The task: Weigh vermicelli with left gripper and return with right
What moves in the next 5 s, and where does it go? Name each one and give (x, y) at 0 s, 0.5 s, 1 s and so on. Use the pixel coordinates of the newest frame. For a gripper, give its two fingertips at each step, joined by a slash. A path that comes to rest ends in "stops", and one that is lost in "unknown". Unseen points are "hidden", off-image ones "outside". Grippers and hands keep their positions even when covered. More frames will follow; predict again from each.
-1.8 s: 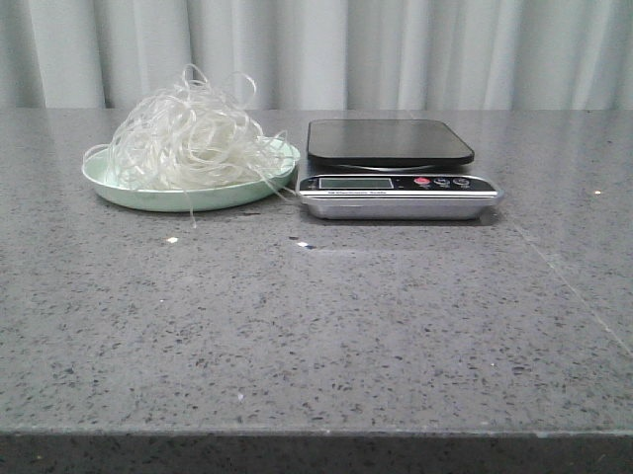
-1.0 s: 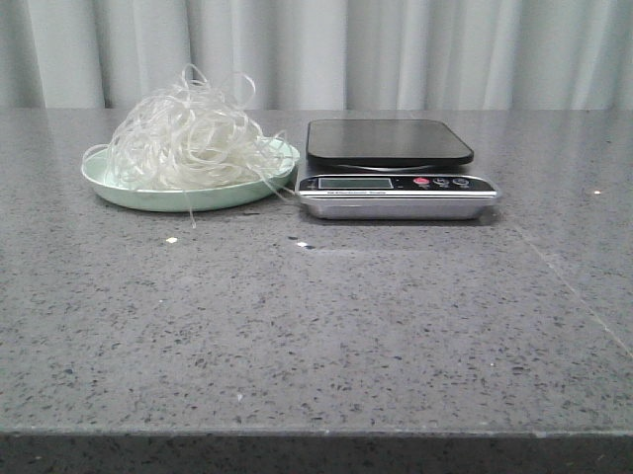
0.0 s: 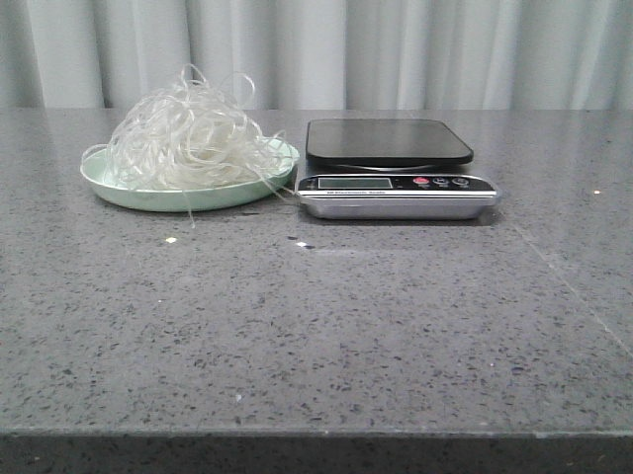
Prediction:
white vermicelli bundle: (190, 140) (190, 140) (190, 140) (194, 146) (270, 79) (360, 45) (377, 110) stops
left gripper: outside outside (92, 38)/(187, 41) (137, 105)/(203, 104) outside outside (342, 91)/(386, 85) outside outside outside outside

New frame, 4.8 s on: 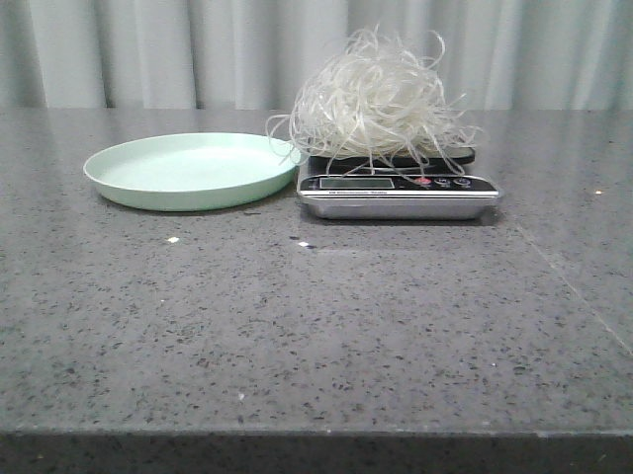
white vermicelli bundle: (375, 106) (375, 106) (375, 106) (375, 106) (376, 109) (379, 113) (348, 105) (206, 89) (195, 139) stops
right gripper: outside outside outside outside outside (337, 118)/(405, 105) (316, 97)/(360, 86) (175, 37)/(221, 35) (150, 48)/(237, 60) outside outside

